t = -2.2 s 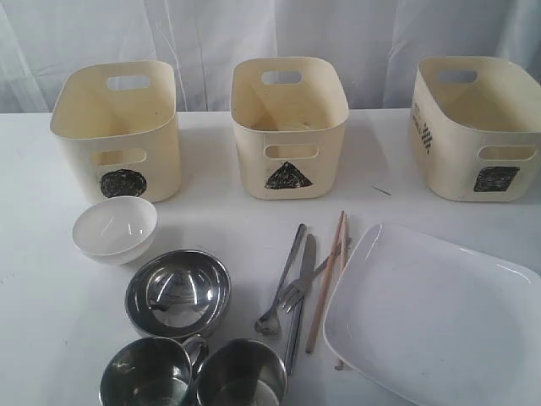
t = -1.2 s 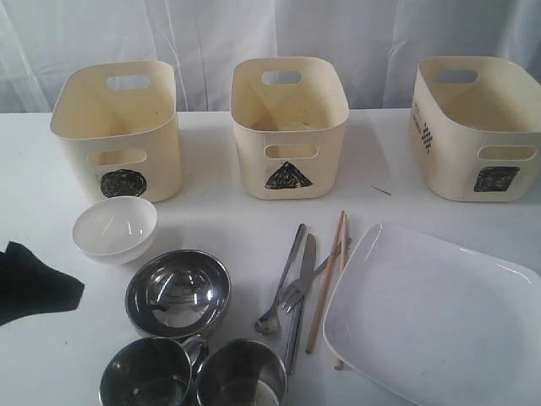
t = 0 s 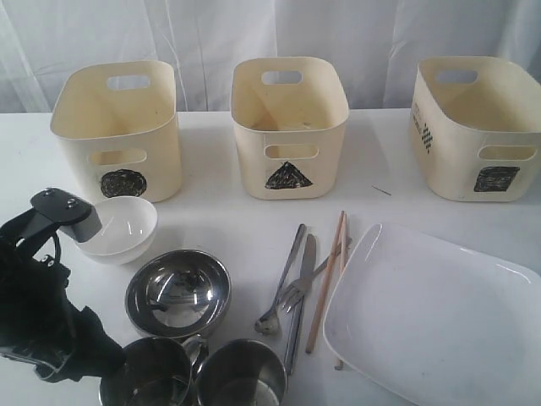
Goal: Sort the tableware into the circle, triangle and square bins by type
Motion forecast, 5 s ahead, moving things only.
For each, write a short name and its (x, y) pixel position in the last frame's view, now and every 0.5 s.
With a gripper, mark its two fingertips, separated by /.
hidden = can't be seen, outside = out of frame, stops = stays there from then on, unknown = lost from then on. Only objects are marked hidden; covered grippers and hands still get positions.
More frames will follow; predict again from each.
steel mug: (151, 375) (151, 375) (151, 375) (138, 376) (101, 325) (71, 153) (92, 80) (124, 109) (144, 130) stops
robot's left gripper: (83, 337)/(124, 362) (104, 353)/(144, 378) (122, 361)/(154, 388) (133, 358)/(139, 363) (92, 338)/(97, 345) (43, 101)/(51, 107) (71, 46)/(79, 49) (46, 58)/(76, 65) outside/(33, 171) (20, 202)/(68, 202) (55, 216)/(98, 215)

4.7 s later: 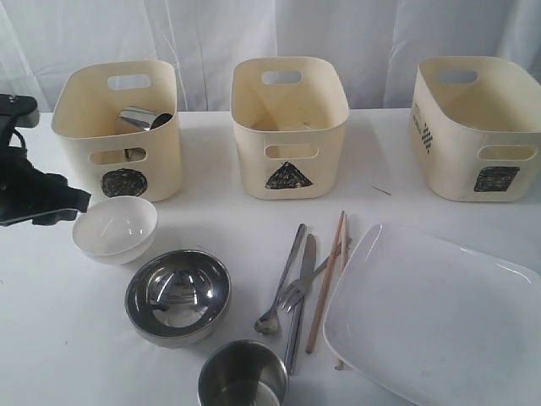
white bowl: (115, 230) (115, 230) (116, 229) (100, 226) (84, 139) (90, 86) (107, 102) (114, 127) (109, 135) (105, 142) (105, 142)
robot's left gripper: (36, 208)/(82, 207) (63, 222)/(104, 221) (78, 238)/(108, 237) (75, 224)/(84, 225) (37, 119)/(48, 120) (60, 56)/(70, 57) (89, 100)/(97, 101) (91, 111)/(107, 114) (99, 73)/(121, 76) outside (28, 83)/(57, 90)

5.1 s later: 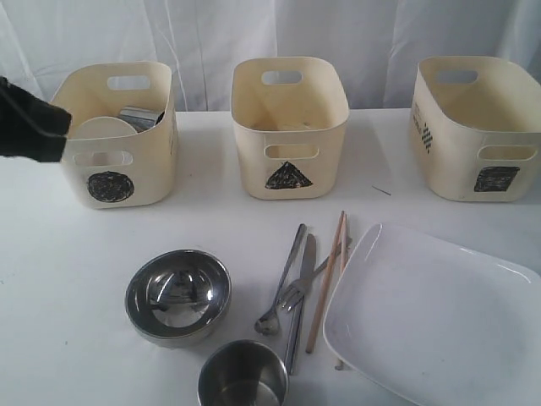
steel bowl: (178, 298) (178, 298) (178, 298) (178, 298) (178, 298) (178, 298) (178, 298) (165, 236) (130, 82) (115, 83) (122, 126)
robot's left gripper: (41, 108)/(70, 116) (99, 166)/(140, 178) (134, 205)/(172, 218) (139, 242)/(177, 254) (137, 257)/(175, 270) (139, 273)/(175, 286) (139, 278)/(175, 291) (155, 276)/(169, 281) (99, 59)/(112, 63) (97, 75)/(108, 77) (91, 100)/(116, 108)

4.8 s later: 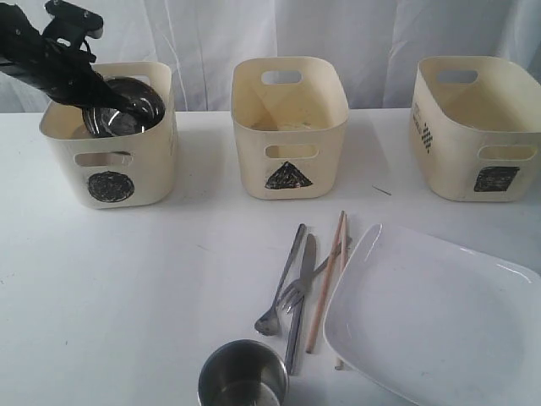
steel bowl: (123, 113) (121, 144) hidden hidden (121, 144) (121, 144) (121, 144) hidden hidden (121, 144) (121, 144)
steel mug: (243, 377) (243, 377) (243, 377) (243, 377) (243, 377) (238, 378) (225, 379) (169, 265) (115, 139) (109, 110) (110, 116)
robot's left gripper: (100, 96)/(114, 100) (82, 68)/(111, 74) (143, 168)/(169, 177) (197, 269)/(223, 304) (221, 328)/(245, 376) (219, 332)/(243, 379) (229, 358)/(236, 373) (161, 275)/(164, 282) (54, 29)/(61, 33) (80, 70)/(86, 72) (82, 101)/(106, 107)

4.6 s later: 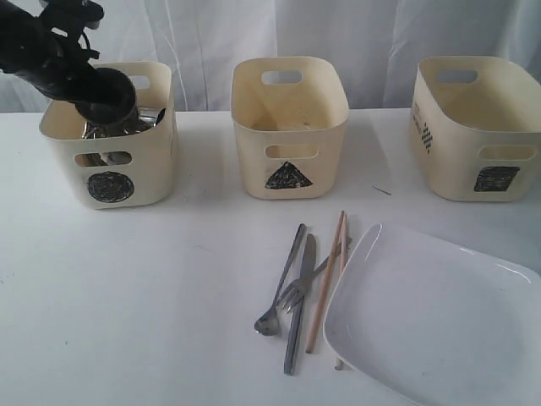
steel mug: (107, 104) (111, 119) (115, 134) (118, 143) (118, 143) (118, 143) (118, 143) (118, 143) (118, 143) hidden (118, 143)
long steel spoon: (280, 286) (280, 286) (280, 286) (280, 286) (280, 286) (280, 286) (280, 286) (280, 286) (278, 285) (267, 281) (246, 249)
robot's left gripper: (88, 87)/(94, 89) (87, 95)/(112, 101) (191, 107)/(213, 119) (239, 191)/(267, 208) (265, 230)/(294, 245) (271, 236)/(301, 249) (277, 235)/(307, 245) (277, 245)/(307, 256) (279, 257)/(309, 267) (277, 263)/(296, 271) (260, 244)/(267, 249)

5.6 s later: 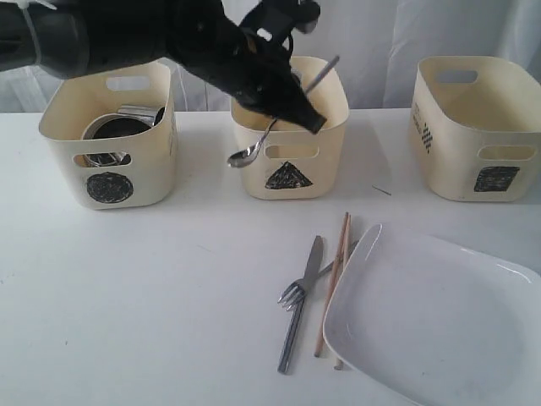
long steel spoon: (278, 118) (292, 70) (298, 102) (299, 146) (293, 154) stops
robot's left gripper: (295, 99)/(303, 103) (308, 53)/(316, 58) (310, 65)/(317, 70) (298, 63)/(316, 74) (267, 158)/(285, 169) (286, 218)/(308, 234) (279, 297)/(303, 320) (281, 302)/(309, 322) (284, 304)/(312, 321) (282, 314)/(310, 331) (279, 322)/(292, 331)

